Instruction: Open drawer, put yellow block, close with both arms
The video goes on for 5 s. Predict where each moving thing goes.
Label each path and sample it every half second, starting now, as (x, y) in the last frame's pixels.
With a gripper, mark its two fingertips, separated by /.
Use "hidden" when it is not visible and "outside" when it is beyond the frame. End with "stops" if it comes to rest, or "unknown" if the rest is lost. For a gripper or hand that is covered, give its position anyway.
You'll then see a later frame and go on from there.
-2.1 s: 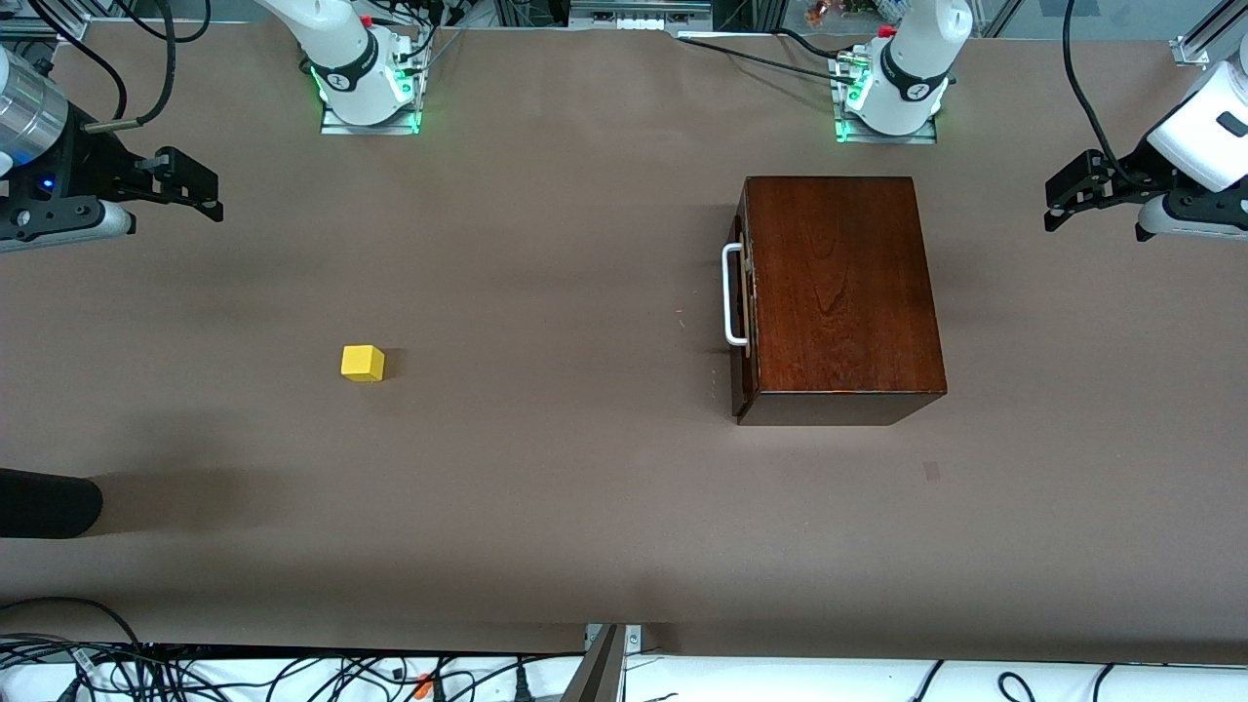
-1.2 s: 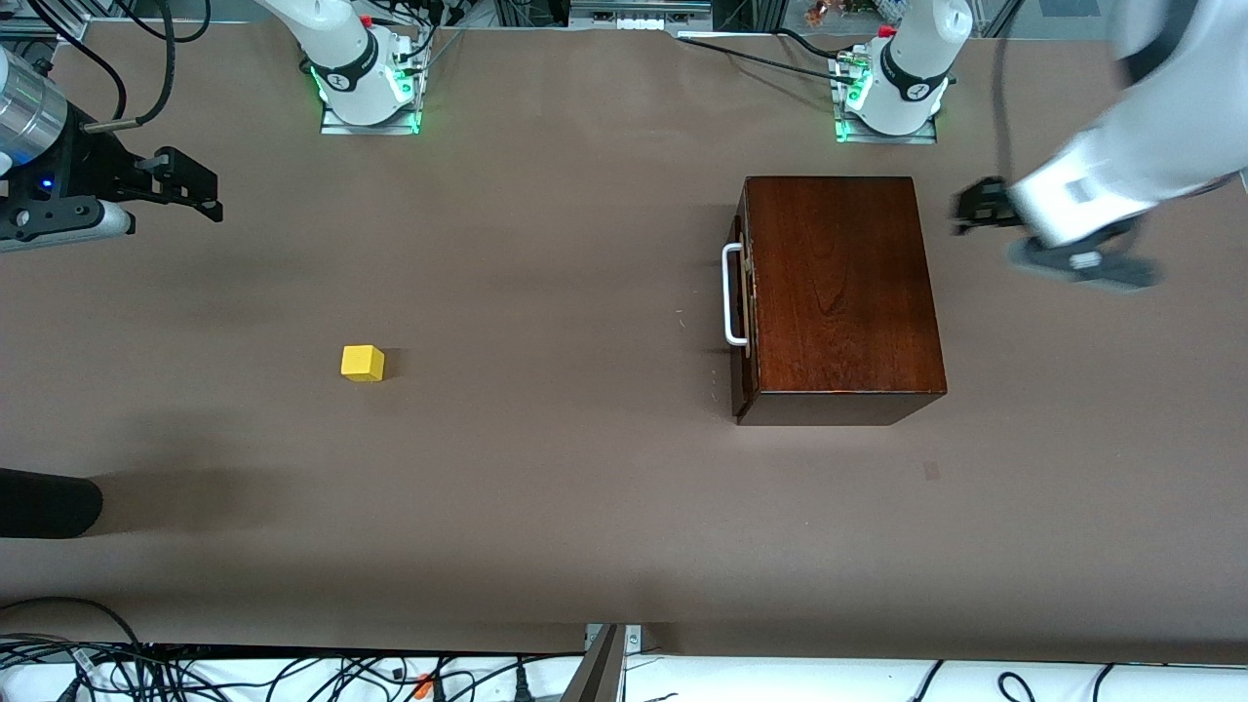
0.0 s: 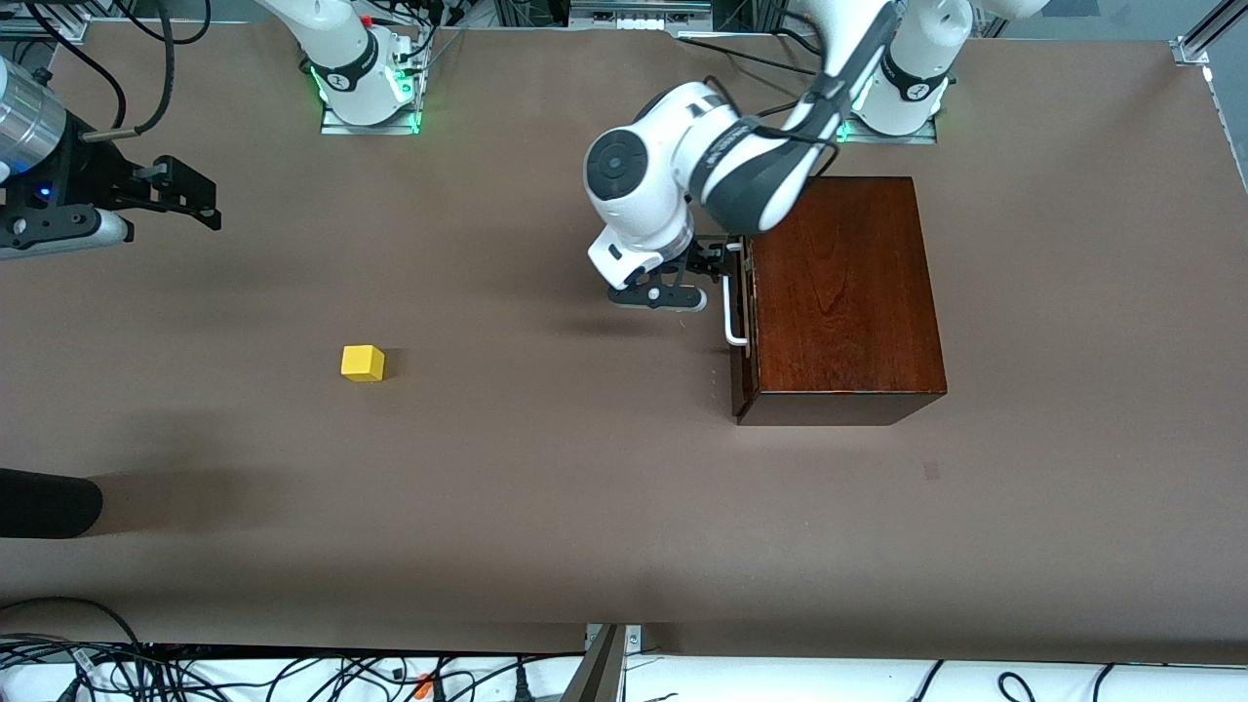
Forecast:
yellow block: (363, 363) (363, 363) (363, 363) (363, 363) (363, 363) (363, 363) (362, 363) (357, 370) (329, 365) (291, 355) (364, 330)
wooden drawer with white handle: (745, 296) (745, 296) (744, 296) (742, 296) (733, 296) (721, 296) (713, 296) stops
robot's left gripper: (658, 272)/(714, 275) (677, 296)/(729, 296) (681, 300)/(732, 299) (678, 305)/(729, 302) (662, 305)/(715, 300) (612, 281)/(666, 277) (599, 276)/(653, 272) (583, 273)/(638, 270) (637, 260)/(700, 257) (821, 271)/(900, 271) (1010, 266)/(1097, 271)
robot's right gripper: (135, 233)/(215, 223) (146, 266)/(222, 258) (191, 297)/(261, 289) (236, 339)/(299, 331) (309, 362)/(362, 355) (328, 356)/(377, 351) (341, 356)/(378, 352) (344, 362)/(372, 359) (316, 367)/(347, 363) (264, 345)/(300, 338) (335, 324)/(370, 310)

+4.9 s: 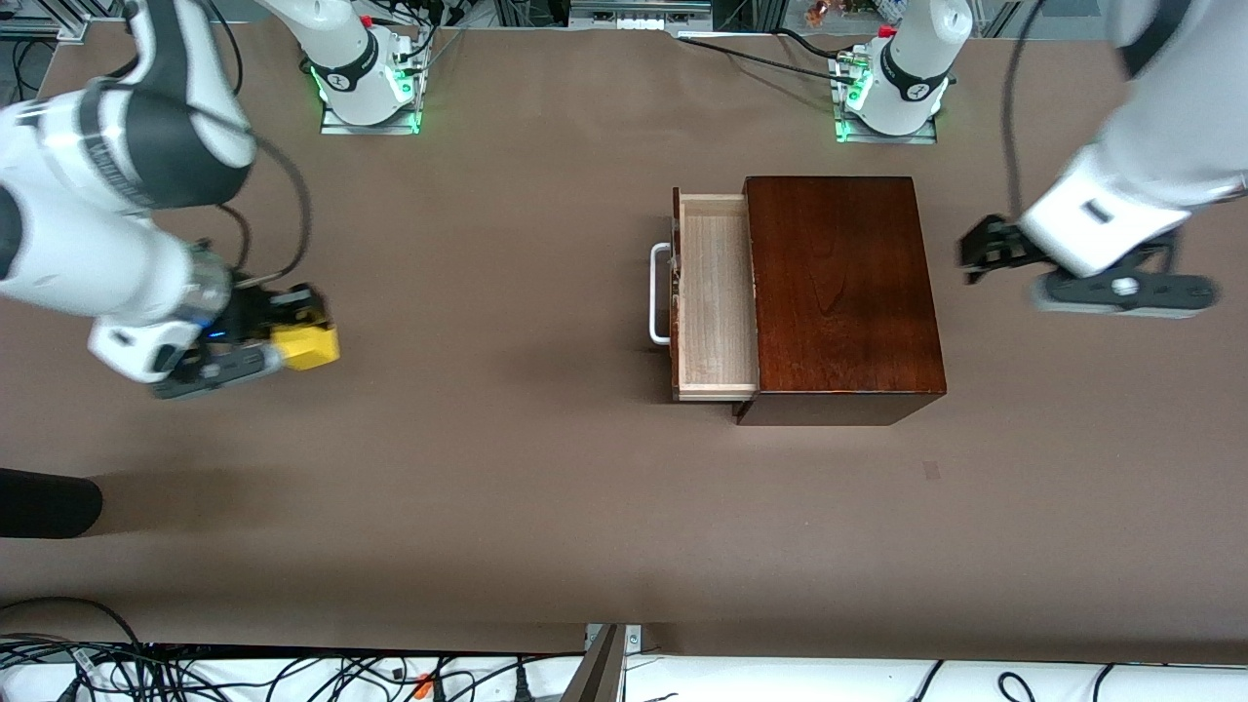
yellow block: (304, 345) (497, 297) (638, 262) (702, 248) (712, 256) (708, 264) (702, 269) (703, 273) stops
robot's left gripper: (968, 276)/(1054, 280) (1029, 253)/(1113, 257) (1030, 244)/(1112, 247) (1038, 246)/(1119, 247) stops
robot's right gripper: (282, 336)/(319, 325) (469, 290)/(501, 265) (631, 268)/(652, 239) (689, 264)/(700, 236) (699, 271)/(704, 245) (695, 279)/(696, 253) (689, 284)/(690, 258) (690, 285)/(690, 259) (690, 293)/(691, 248) (641, 312)/(659, 259) (423, 313)/(483, 254)

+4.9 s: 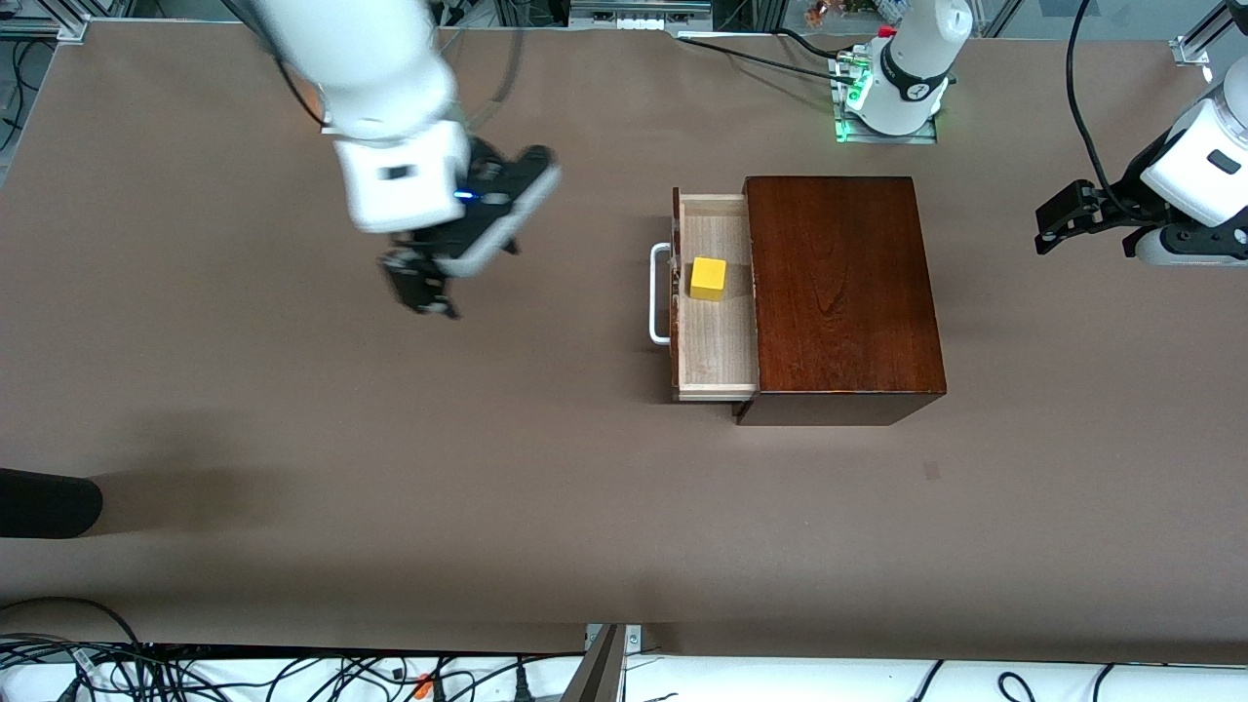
yellow block: (708, 279) (708, 279) (708, 279) (708, 279) (708, 279) (708, 279) (708, 279) (708, 279) (713, 282) (741, 283) hidden
wooden drawer with white handle: (710, 296) (710, 296) (710, 296) (710, 296) (710, 296) (710, 296) (710, 296) (710, 296) (717, 300) (735, 298) (747, 296)
robot's left gripper: (1042, 246)/(1123, 247) (1040, 246)/(1121, 247) (1019, 245)/(1100, 249) (819, 225)/(889, 253) (683, 208)/(730, 257) (613, 222)/(631, 274) (613, 256)/(614, 266) (630, 288)/(630, 288) (651, 300)/(651, 300) (688, 296)/(688, 297) (722, 295)/(722, 296)
robot's right gripper: (452, 314)/(508, 255) (244, 323)/(321, 280) (170, 263)/(247, 245) (169, 250)/(243, 239) (155, 250)/(229, 242) (142, 257)/(217, 251) stops

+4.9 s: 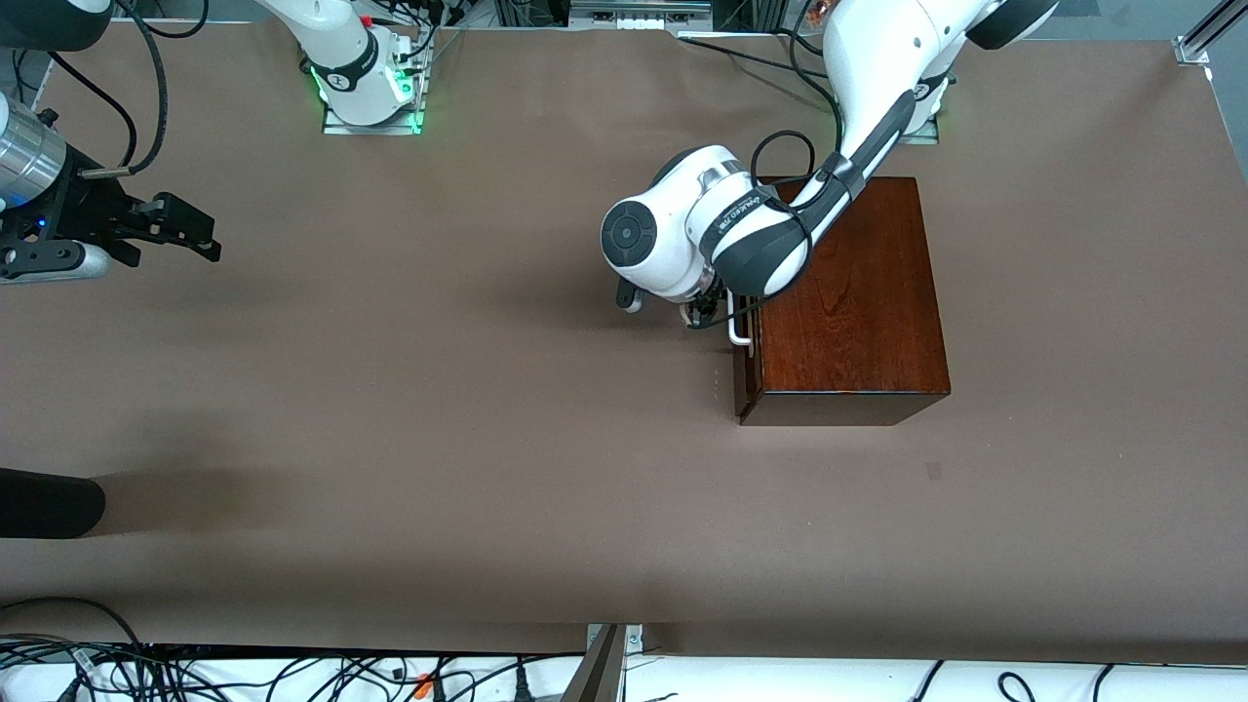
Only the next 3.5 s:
robot's left gripper: (722, 295)/(722, 296) (713, 274)/(711, 289) (767, 236)/(779, 297) (885, 250)/(935, 309) (967, 247)/(1049, 275) (1049, 262)/(1131, 270) (1058, 252)/(1142, 257) unknown

